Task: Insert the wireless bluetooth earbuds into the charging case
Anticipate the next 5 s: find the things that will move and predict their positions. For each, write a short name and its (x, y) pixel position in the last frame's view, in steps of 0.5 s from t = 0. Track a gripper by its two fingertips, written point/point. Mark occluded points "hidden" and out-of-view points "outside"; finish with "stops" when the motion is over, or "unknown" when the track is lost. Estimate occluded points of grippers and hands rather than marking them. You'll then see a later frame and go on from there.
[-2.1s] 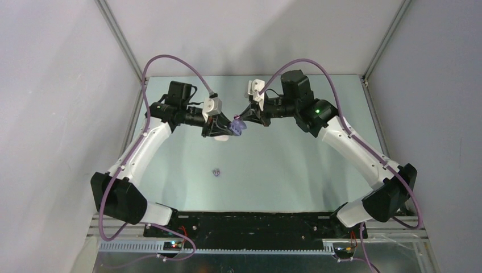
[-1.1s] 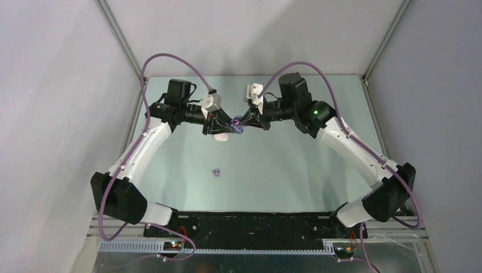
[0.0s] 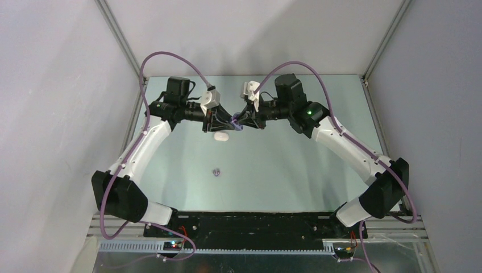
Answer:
purple charging case: (237, 122) (239, 119) (229, 112) (213, 98) (197, 95) (196, 96) (196, 99) (196, 98) (196, 99) (201, 99) (228, 98)
purple earbud: (234, 121) (235, 119) (226, 114) (210, 100) (194, 98) (193, 99) (193, 102) (193, 101) (193, 102) (198, 102) (224, 100)
purple earbud: (216, 173) (216, 173) (216, 173) (216, 173) (216, 173) hidden hidden hidden hidden hidden (253, 119)
robot's left gripper: (236, 122)/(235, 127) (235, 120)/(235, 125) (227, 115)/(228, 119) (212, 100)/(215, 103) (195, 97)/(198, 100) (194, 100)/(197, 102) (195, 102)/(198, 104) (194, 101)/(197, 103) (194, 102)/(197, 104) (199, 103)/(202, 106) (227, 100)/(227, 104)
robot's right gripper: (235, 122)/(236, 120) (243, 123)/(245, 114) (250, 137)/(251, 129) (234, 159)/(234, 156) (223, 182)/(222, 180) (216, 179)/(214, 175) (216, 178)/(214, 175) (217, 176)/(216, 173) (215, 170)/(214, 168) (227, 158)/(227, 158) (254, 118)/(254, 118)

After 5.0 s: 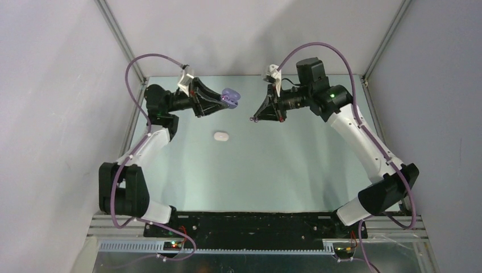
purple charging case: (230, 98) (237, 113) (238, 116) (238, 116) (239, 115) (238, 115) (238, 115) (238, 114) (238, 113) stops
purple earbud: (226, 100) (232, 113) (233, 116) (233, 116) (233, 115) (233, 115) (233, 115) (233, 114) stops
purple earbud: (253, 119) (242, 115) (241, 116) (242, 118) (243, 119) (242, 118) stops
robot's left gripper: (228, 101)/(228, 104) (235, 117)/(234, 121) (236, 118)/(236, 122) (237, 118)/(236, 122) (236, 117)/(236, 121) (236, 117)/(236, 121) (236, 117)/(235, 121) (236, 116)/(235, 120) (236, 115)/(236, 119) (236, 112)/(236, 116) (236, 111)/(236, 115)
robot's right gripper: (254, 117)/(254, 117) (241, 111)/(241, 111) (239, 115)/(239, 115) (242, 116)/(242, 116) (244, 119)/(244, 119) (241, 116)/(241, 116) (242, 115)/(242, 115) (243, 115)/(243, 115) (241, 116)/(241, 116) (243, 116)/(244, 105) (242, 117)/(245, 102)

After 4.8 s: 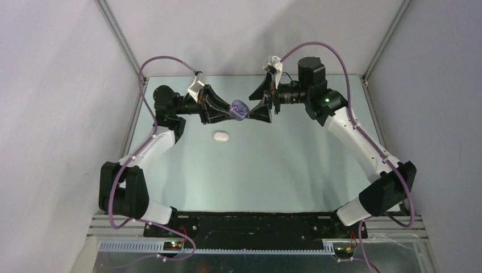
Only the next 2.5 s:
purple charging case: (239, 110) (236, 107) (235, 121) (251, 144) (245, 145) (244, 145)
robot's left gripper: (236, 111)/(236, 115) (235, 107)/(236, 110) (232, 115)/(233, 117) (253, 147)/(254, 149) (242, 138)/(250, 145) (198, 71)/(216, 84)
robot's right gripper: (245, 115)/(249, 98) (239, 123)/(243, 105) (265, 116)/(277, 102) (286, 121)/(302, 112) (293, 118)/(310, 111) (304, 100)/(327, 96)

